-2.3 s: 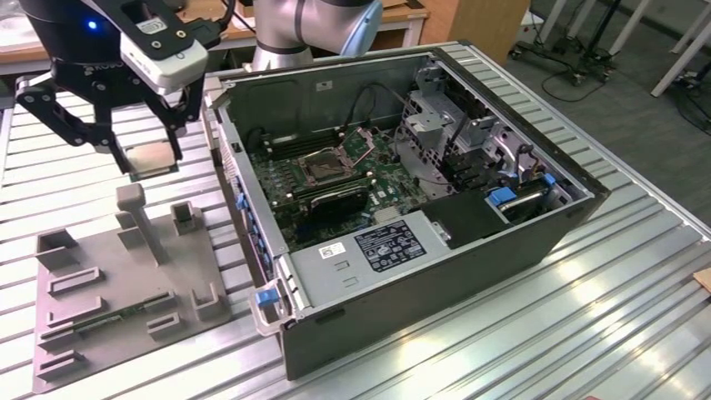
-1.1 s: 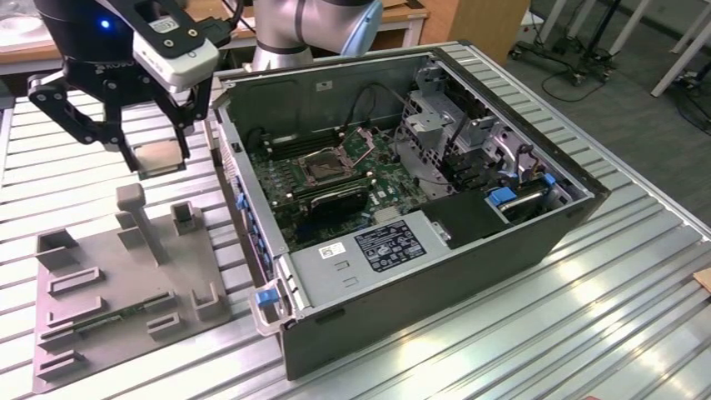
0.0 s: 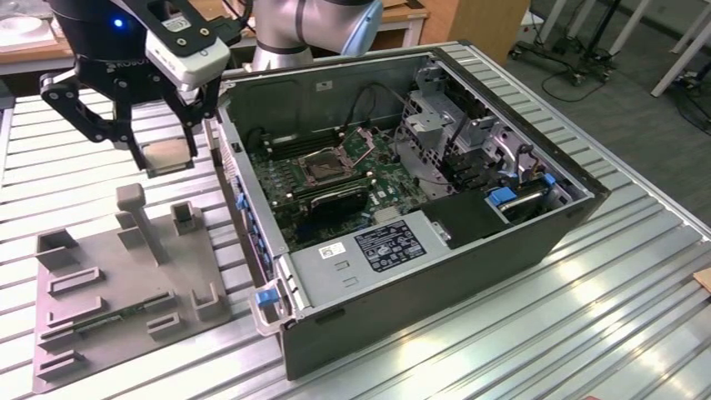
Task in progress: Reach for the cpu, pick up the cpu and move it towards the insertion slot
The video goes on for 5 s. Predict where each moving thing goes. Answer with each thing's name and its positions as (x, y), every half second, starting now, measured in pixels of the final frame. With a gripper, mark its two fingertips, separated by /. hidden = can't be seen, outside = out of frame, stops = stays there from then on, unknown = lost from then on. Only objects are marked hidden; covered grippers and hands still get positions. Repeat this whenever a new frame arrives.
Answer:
square silver CPU: (167, 156) (172, 154) (178, 153) (183, 152) (187, 151) (191, 150) (192, 149) (193, 149) (196, 148) (201, 147) (208, 146)
black two-finger gripper: (151, 174)/(190, 164) (157, 173)/(195, 163) (162, 172)/(200, 162) (167, 171)/(205, 161) (172, 169)/(210, 159) (175, 169)/(214, 159) (177, 168)/(215, 158) (178, 168)/(216, 158) (182, 167)/(219, 157) (187, 166)/(224, 156) (194, 165)/(231, 155)

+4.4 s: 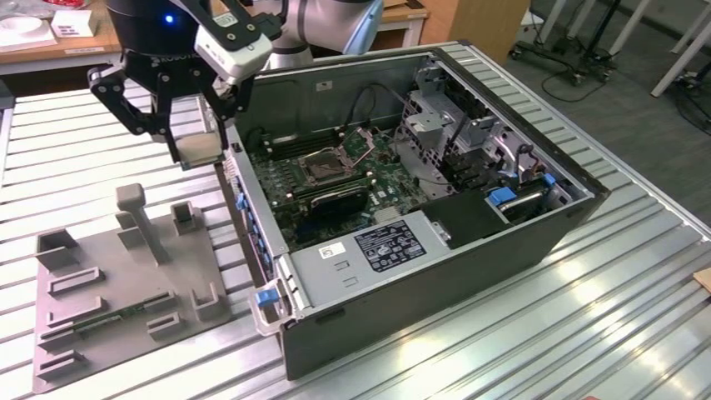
square silver CPU: (200, 148) (207, 146) (214, 145) (221, 144) (227, 142) (232, 141) (238, 140) (242, 139) (246, 138) stops
black two-finger gripper: (185, 167)/(222, 157) (192, 165)/(229, 155) (199, 163)/(236, 154) (206, 161)/(243, 153) (212, 160)/(248, 151) (218, 159)/(253, 150) (223, 157)/(259, 148) (228, 156)/(264, 147) (232, 156)/(268, 147) stops

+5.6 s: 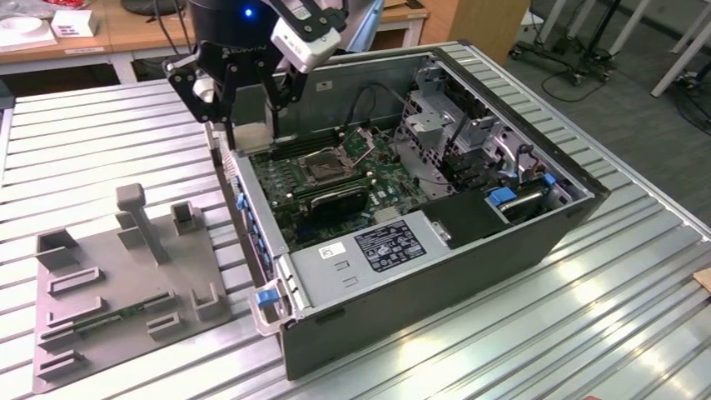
square silver CPU: (251, 137) (255, 136) (257, 136) (259, 135) (263, 135) (267, 134) (272, 133) (277, 132) (283, 130) (290, 129) (297, 128)
black two-finger gripper: (238, 154)/(272, 146) (242, 154)/(276, 145) (244, 153)/(278, 144) (245, 152)/(280, 144) (249, 151)/(284, 143) (254, 150)/(288, 142) (259, 149)/(293, 140) (265, 148)/(298, 139) (271, 147)/(304, 138) (278, 145)/(310, 137) (284, 143)/(317, 136)

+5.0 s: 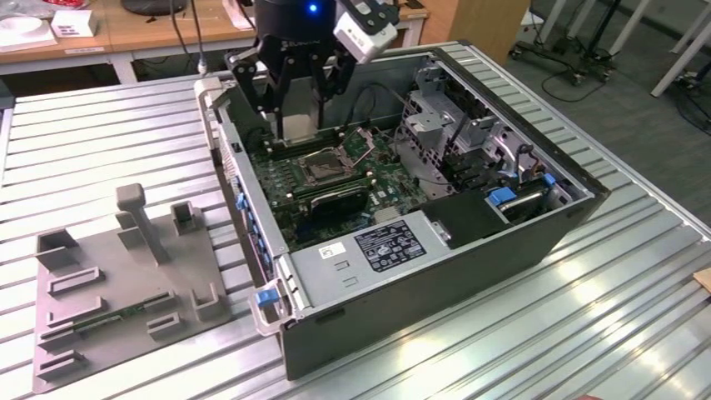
square silver CPU: (297, 128) (304, 126) (312, 124) (321, 122) (329, 120) (339, 118) (346, 117) stops
black two-finger gripper: (284, 143)/(317, 136) (292, 142)/(324, 133) (300, 140)/(332, 132) (309, 138)/(340, 130) (318, 136)/(349, 128) (327, 134)/(358, 126) (334, 133)/(365, 125) stops

